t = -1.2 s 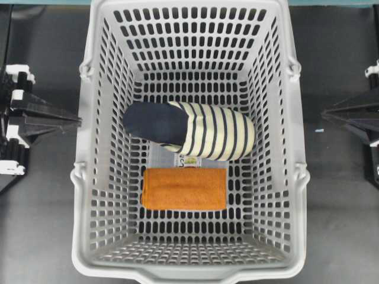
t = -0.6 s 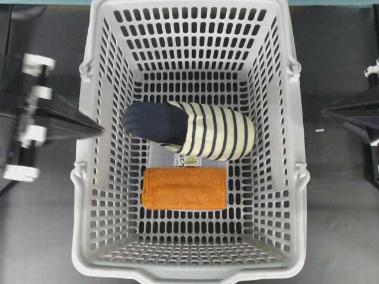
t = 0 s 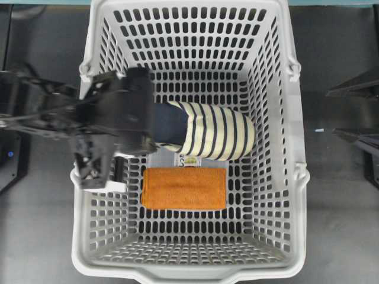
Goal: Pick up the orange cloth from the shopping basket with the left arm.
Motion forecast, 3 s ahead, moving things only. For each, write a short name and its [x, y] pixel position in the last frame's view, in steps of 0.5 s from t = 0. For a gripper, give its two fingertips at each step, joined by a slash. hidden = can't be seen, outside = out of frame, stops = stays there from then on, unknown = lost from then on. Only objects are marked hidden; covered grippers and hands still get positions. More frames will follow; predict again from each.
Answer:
orange cloth: [184, 189] [184, 189] [184, 190] [183, 191] [182, 187] [180, 175] [179, 165]
robot's left gripper: [163, 143]/[163, 148] [186, 142]/[181, 192] [200, 162]/[199, 208] [198, 167]/[197, 209] [195, 181]/[194, 192] [207, 162]/[206, 175] [202, 149]/[201, 163]
robot's right gripper: [350, 136]/[343, 85] [350, 137]/[343, 86] [350, 137]/[343, 86] [350, 137]/[343, 86] [354, 136]/[346, 85] [358, 135]/[350, 84] [358, 136]/[350, 84]

